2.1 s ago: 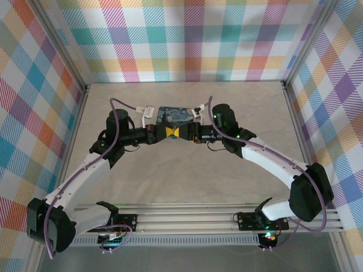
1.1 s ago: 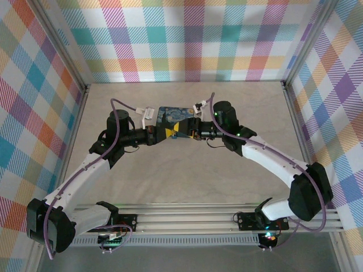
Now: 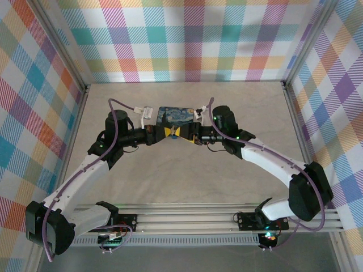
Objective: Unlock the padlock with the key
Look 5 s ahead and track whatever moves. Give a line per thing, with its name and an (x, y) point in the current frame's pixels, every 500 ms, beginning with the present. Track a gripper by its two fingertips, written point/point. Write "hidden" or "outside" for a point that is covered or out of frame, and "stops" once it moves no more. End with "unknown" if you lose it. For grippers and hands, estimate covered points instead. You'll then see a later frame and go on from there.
small keys on a ring: (172, 131) (172, 132) (172, 132) (172, 131) (174, 133) (174, 135) (176, 135) (182, 137) (192, 136) (195, 132) (191, 132)
robot's left gripper: (170, 131)/(170, 131) (170, 131)/(170, 131) (170, 131)/(170, 131) (170, 131)/(170, 131) (170, 132)/(170, 132) (172, 134)/(172, 134) (173, 133)/(173, 133) (177, 134)/(182, 140) (188, 127)/(194, 136) (195, 128)/(195, 128) (193, 127)/(193, 127)
robot's right gripper: (176, 133)/(181, 136) (174, 127)/(176, 128) (173, 129)/(173, 129) (179, 132)/(179, 133) (178, 130)/(182, 132) (174, 129)/(176, 130) (175, 129)/(175, 129) (189, 122)/(190, 123) (194, 125)/(194, 125) (195, 125)/(196, 125) (195, 123)/(205, 126)

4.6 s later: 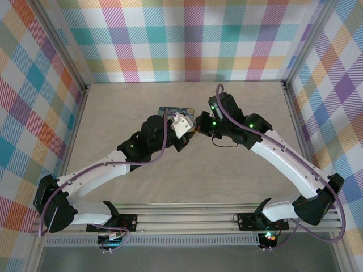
small keys on a ring: (195, 131) (190, 132) (188, 134) (188, 135) (188, 134) (185, 130) (184, 124) (186, 124) (182, 131) (175, 141) (167, 153)
robot's left gripper: (195, 128)/(195, 128) (191, 127)/(191, 127) (190, 129)/(190, 129) (189, 131)/(189, 131) (189, 131)/(189, 131) (177, 122)/(182, 128) (178, 120)/(181, 122) (181, 120)/(183, 121) (185, 125)/(185, 125) (179, 129)/(179, 129) (164, 154)/(164, 154)
robot's right gripper: (196, 124)/(196, 125) (197, 120)/(207, 122) (193, 115)/(197, 114) (190, 124)/(192, 122) (189, 125)/(189, 125) (188, 119)/(188, 119) (187, 118)/(187, 118) (186, 118)/(186, 118) (186, 117)/(186, 118) (184, 117)/(190, 118) (177, 137)/(185, 138)

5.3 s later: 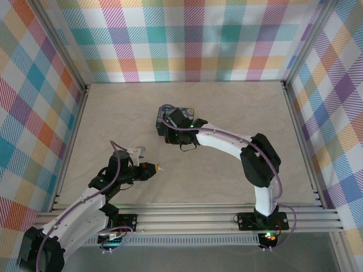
small keys on a ring: (159, 167) (157, 172) (156, 171) (155, 172) (159, 165) (164, 158) (172, 153) (179, 151) (181, 149) stops
blue Starry Night tin box: (175, 122) (175, 122) (175, 122) (174, 120) (175, 120) (177, 122) (180, 126) (182, 128) stops
robot's left gripper: (157, 167)/(157, 167) (155, 172)/(155, 172) (153, 171)/(153, 171) (152, 172)/(152, 172) (155, 170)/(155, 170) (161, 157)/(161, 157) (170, 154)/(170, 154) (178, 151)/(178, 151) (179, 149)/(179, 149) stops
robot's right gripper: (169, 137)/(178, 138) (172, 139)/(180, 139) (169, 136)/(178, 136) (171, 135)/(177, 135) (173, 134)/(176, 134) (177, 135)/(180, 135) (183, 137)/(186, 138) stops

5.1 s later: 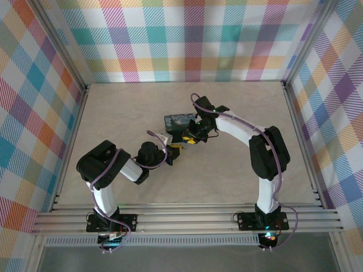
robot's left gripper: (181, 147)/(181, 147) (182, 147)/(182, 147) (182, 148)/(182, 148) (185, 150)/(185, 150) (183, 149)/(183, 149) (183, 149)/(183, 149) (182, 148)/(182, 148) (182, 148)/(182, 148) (180, 145)/(180, 145) (179, 144)/(179, 144) (173, 145)/(173, 145)

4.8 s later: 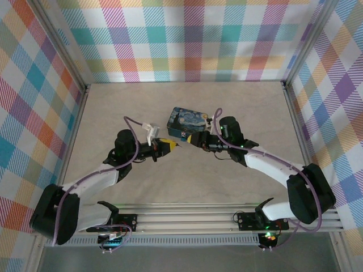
small keys on a ring: (178, 144) (174, 146) (176, 152) (178, 155) (179, 156) (178, 155) (177, 151) (176, 144) (178, 141) stops
robot's left gripper: (174, 144)/(174, 144) (172, 147)/(172, 147) (174, 152)/(174, 152) (176, 154)/(176, 154) (177, 155)/(177, 155) (177, 156)/(177, 156) (168, 148)/(175, 154) (173, 144)/(174, 144) (175, 139)/(175, 139) (177, 139)/(178, 139) (178, 138)/(178, 139)
robot's right gripper: (188, 140)/(191, 142) (176, 140)/(179, 141) (172, 142)/(175, 141) (174, 149)/(177, 148) (173, 149)/(176, 148) (174, 150)/(174, 150) (180, 142)/(181, 142) (179, 137)/(179, 137) (178, 134)/(178, 134) stops

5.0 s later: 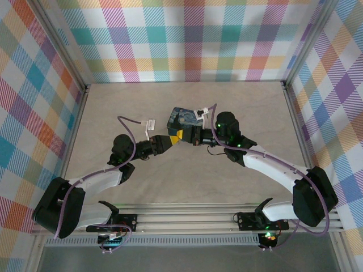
small keys on a ring: (179, 140) (180, 140) (172, 145) (166, 151) (164, 155) (165, 156) (166, 156) (166, 156) (166, 156) (166, 156) (168, 157)
robot's left gripper: (178, 138)/(178, 139) (178, 139)/(178, 139) (173, 145)/(173, 145) (165, 153)/(165, 153) (163, 158)/(163, 158) (164, 159)/(164, 159) (164, 158)/(164, 158) (164, 159)/(164, 159) (164, 158)/(164, 158) (164, 159)/(164, 159) (171, 163)/(171, 163)
robot's right gripper: (178, 134)/(178, 134) (177, 133)/(178, 133) (180, 130)/(185, 130) (177, 144)/(186, 144) (175, 135)/(185, 135) (188, 138)/(198, 139) (179, 134)/(189, 135) (180, 136)/(189, 137) (181, 135)/(189, 135) (185, 134)/(188, 134) (189, 137)/(193, 138)

